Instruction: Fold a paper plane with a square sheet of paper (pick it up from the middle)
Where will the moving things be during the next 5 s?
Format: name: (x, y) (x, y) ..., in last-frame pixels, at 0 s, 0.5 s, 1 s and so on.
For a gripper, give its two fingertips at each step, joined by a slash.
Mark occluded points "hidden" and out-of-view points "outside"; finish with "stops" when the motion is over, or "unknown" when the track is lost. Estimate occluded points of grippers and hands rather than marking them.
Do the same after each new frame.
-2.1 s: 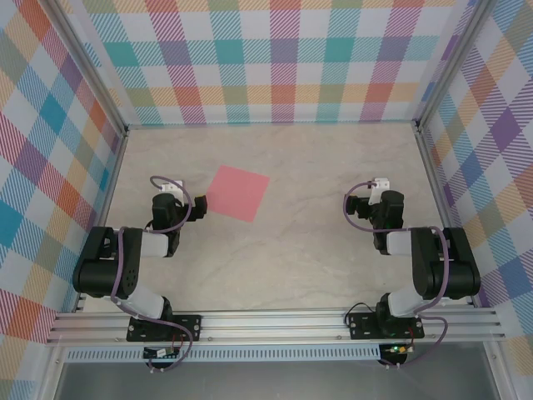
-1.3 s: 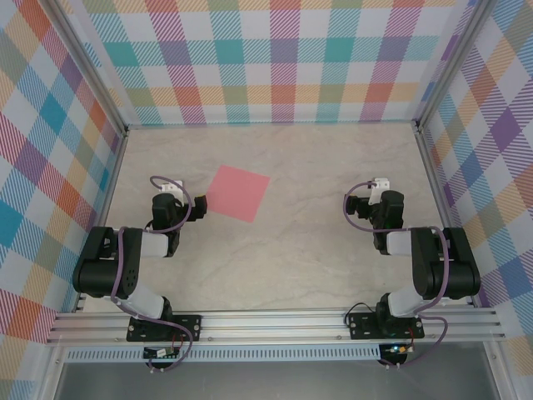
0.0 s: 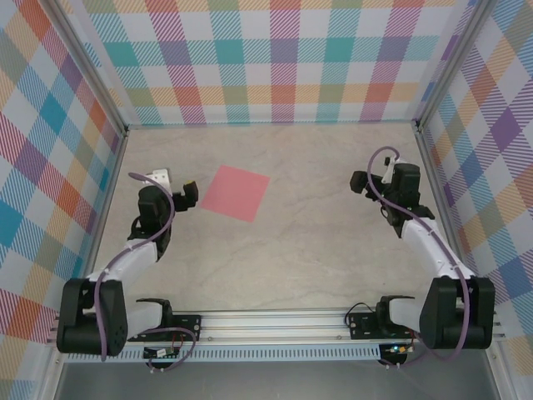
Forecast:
pink square paper sheet: (236, 193) (236, 193) (236, 193) (236, 193) (241, 198) (256, 212) (268, 223) (275, 228) (281, 234) (297, 240) (297, 240)
robot's left gripper: (161, 187)/(190, 183) (156, 199)/(181, 185) (170, 211)/(194, 197) (167, 216)/(191, 202) (166, 216)/(191, 201) (173, 217)/(196, 203) (180, 223)/(202, 208) (178, 223)/(200, 208) (183, 228)/(205, 214) (189, 229)/(209, 215) (208, 232)/(229, 220)
robot's right gripper: (356, 177)/(383, 184) (320, 194)/(337, 206) (256, 201)/(273, 207) (221, 197)/(238, 202) (224, 207)/(243, 212) (257, 235)/(276, 236) (235, 202)/(254, 203) (240, 225)/(257, 226) (256, 239)/(273, 239) (269, 244)/(288, 244) (279, 230)/(306, 230)

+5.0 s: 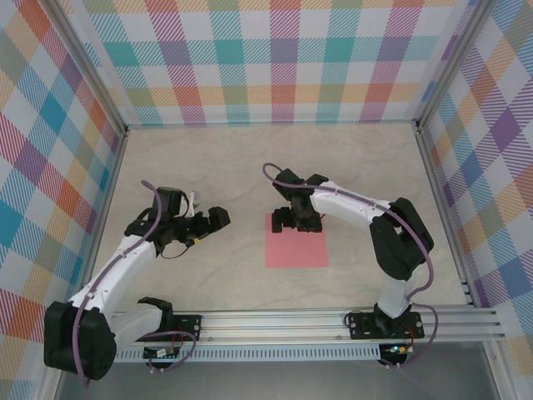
robot's left gripper: (208, 233)/(229, 221) (214, 228)/(236, 217) (206, 216)/(228, 206) (208, 220)/(231, 211) stops
robot's right gripper: (280, 231)/(307, 230) (281, 225)/(310, 225) (281, 231)/(309, 233) (279, 236)/(307, 237) (280, 238)/(307, 238) (281, 238)/(305, 238) (284, 238)/(302, 238) (281, 225)/(292, 225) (279, 235)/(305, 235) stops

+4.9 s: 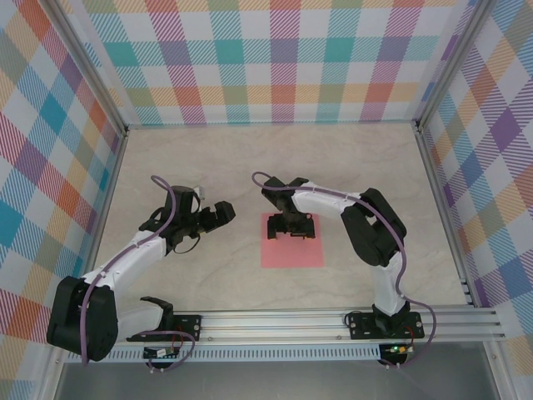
pink square paper sheet: (292, 240) (291, 240) (283, 234) (277, 228) (289, 228) (284, 230) (283, 229) stops
robot's left gripper: (211, 223)/(233, 213) (211, 223)/(233, 213) (211, 224)/(233, 213) (212, 221)/(233, 211) (228, 223)/(249, 212) (259, 222)/(278, 216) (281, 222)/(289, 219) (294, 214)/(294, 213) (299, 209)/(299, 209) (279, 213)/(279, 213) (277, 215)/(278, 215)
robot's right gripper: (277, 238)/(303, 238) (280, 238)/(300, 238) (282, 230)/(290, 230) (271, 214)/(279, 217) (293, 227)/(304, 234) (293, 227)/(308, 236) (291, 226)/(306, 235) (299, 224)/(316, 234) (316, 211)/(338, 224) (306, 216)/(323, 226) (290, 218)/(304, 227)

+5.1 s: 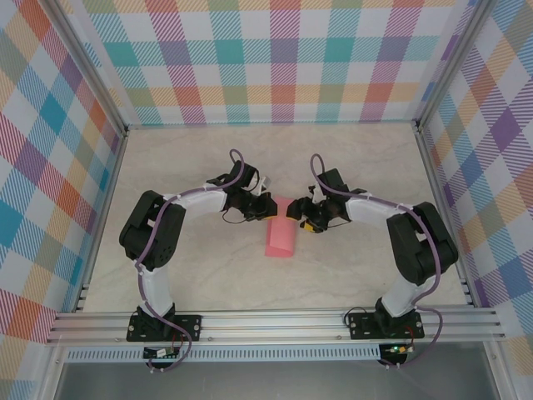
robot's left gripper: (277, 215)/(278, 215) (274, 215)/(279, 214) (256, 211)/(266, 208) (251, 215)/(261, 212) (251, 216)/(260, 213) (251, 217)/(260, 214) (256, 217)/(261, 215) (262, 220)/(265, 218) (264, 219)/(266, 218) (268, 223)/(268, 223) (270, 225)/(270, 225)

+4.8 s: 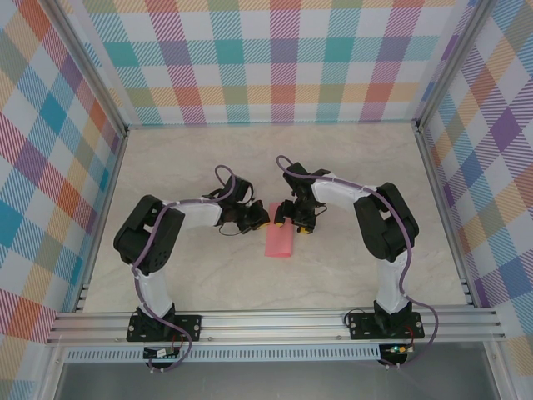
robot's right gripper: (281, 226)/(299, 231) (281, 226)/(299, 231) (281, 226)/(299, 231) (281, 223)/(300, 229) (287, 217)/(287, 217) (285, 224)/(285, 224) (289, 232)/(289, 232) (290, 235)/(290, 236) (288, 232)/(289, 233) (290, 241)/(291, 241) (289, 244)/(290, 244)

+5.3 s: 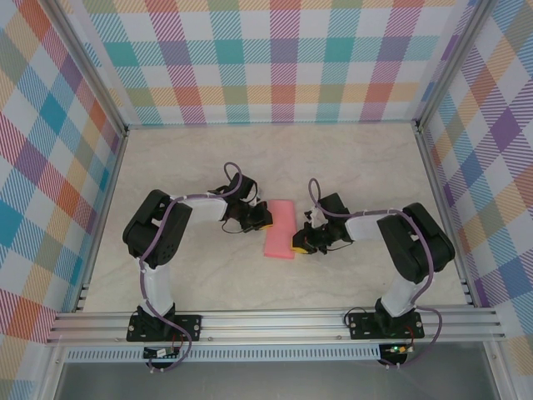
robot's right gripper: (290, 248)/(291, 248) (288, 251)/(289, 251) (290, 250)/(291, 250) (291, 257)/(292, 258) (288, 244)/(290, 244) (287, 229)/(288, 229) (288, 231)/(288, 231) (290, 222)/(290, 222) (288, 214)/(289, 214) (292, 216)/(292, 216) (291, 204)/(292, 204)

